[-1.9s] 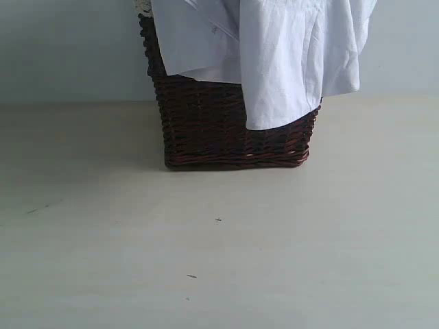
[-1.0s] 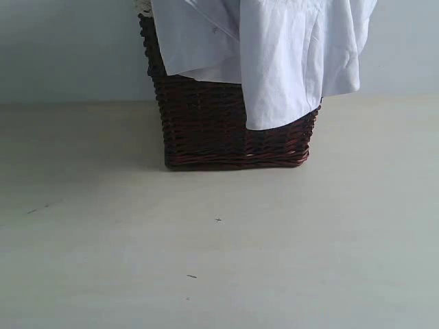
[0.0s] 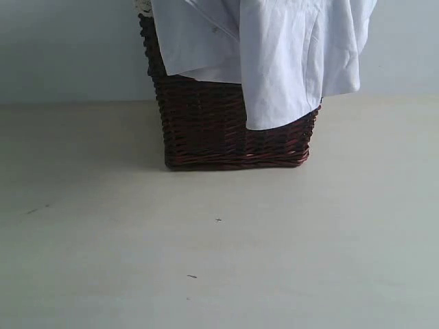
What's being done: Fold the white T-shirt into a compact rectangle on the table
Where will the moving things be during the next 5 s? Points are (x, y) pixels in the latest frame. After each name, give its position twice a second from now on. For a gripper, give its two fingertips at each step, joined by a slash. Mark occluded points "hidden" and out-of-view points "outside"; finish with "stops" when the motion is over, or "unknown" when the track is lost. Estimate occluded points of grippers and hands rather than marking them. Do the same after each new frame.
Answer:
white T-shirt with red lettering: (266, 47) (266, 47) (266, 47) (266, 47) (258, 40) (240, 33) (322, 42) (407, 48) (357, 43) (317, 136) (209, 127)
robot's right gripper: outside (315, 39)/(315, 38) (260, 31)/(293, 5) (260, 68)/(291, 49) (273, 28)/(274, 27) outside outside stops

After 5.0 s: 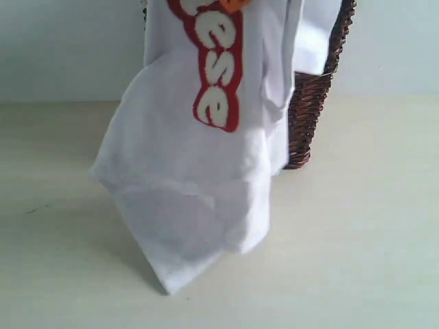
white T-shirt with red lettering: (209, 127) (219, 134) (278, 151) (307, 195) (308, 198) (313, 199) (325, 207) (315, 211) stops
robot's right gripper: outside outside outside outside outside outside outside (436, 63)/outside (379, 190)/(391, 159) (359, 304)/(348, 259) (336, 317)/(320, 273)

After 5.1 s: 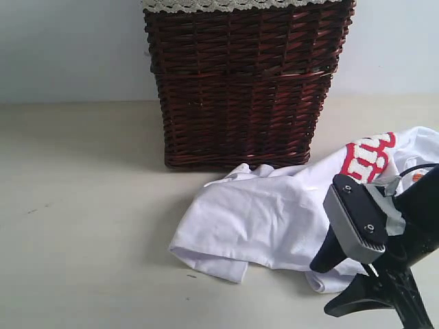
white T-shirt with red lettering: (312, 211) (312, 211) (312, 211) (312, 211) (314, 215) (321, 229) stops
robot's right gripper: (328, 315)/(312, 271) (335, 311)/(324, 271) (338, 326)/(324, 285) (341, 315)/(333, 281) outside outside (378, 234)/(387, 191) (416, 254)/outside (406, 238)/(430, 224) (411, 246)/(436, 234) (417, 253)/(423, 251)

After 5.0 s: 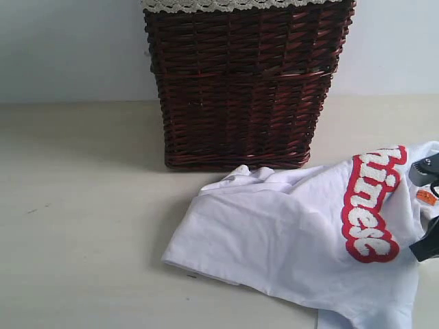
white T-shirt with red lettering: (321, 231) (322, 230) (327, 226) (332, 222) (331, 226) (331, 228) (331, 232) (331, 232) (320, 234) (276, 249) (276, 249)
robot's right gripper: (417, 253)/(423, 251) (427, 225)/(428, 225) outside outside outside outside outside (376, 189)/(376, 189) (330, 223)/(330, 223) (291, 166)/(291, 166) (357, 292)/(357, 292)

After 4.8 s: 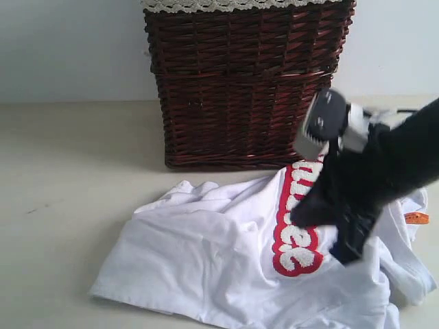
white T-shirt with red lettering: (276, 249) (276, 249) (276, 249) (276, 249) (281, 254) (285, 258) (285, 258) (279, 260) (261, 269) stops
robot's right gripper: (293, 223)/(294, 223) (363, 296)/(363, 295) outside (356, 323)/(356, 323) outside (337, 196)/(337, 196) (333, 251)/(333, 251) (315, 267)/(315, 267) (291, 280)/(291, 280) (348, 160)/(353, 152) (408, 167)/(436, 156)

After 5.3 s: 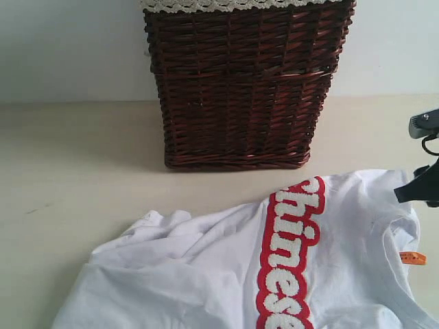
white T-shirt with red lettering: (261, 269) (261, 269) (261, 269) (261, 269) (261, 269) (261, 269) (261, 269) (257, 269) (249, 269) stops
robot's right gripper: (409, 194)/(436, 186) (418, 188)/(418, 188) (408, 180)/(409, 179) (383, 247)/(388, 240) (396, 198)/(429, 188) (422, 199)/(437, 198) (419, 207)/(424, 206) (400, 193)/(400, 193) (337, 170)/(340, 169) (366, 254)/(384, 239) (362, 301)/(372, 284)

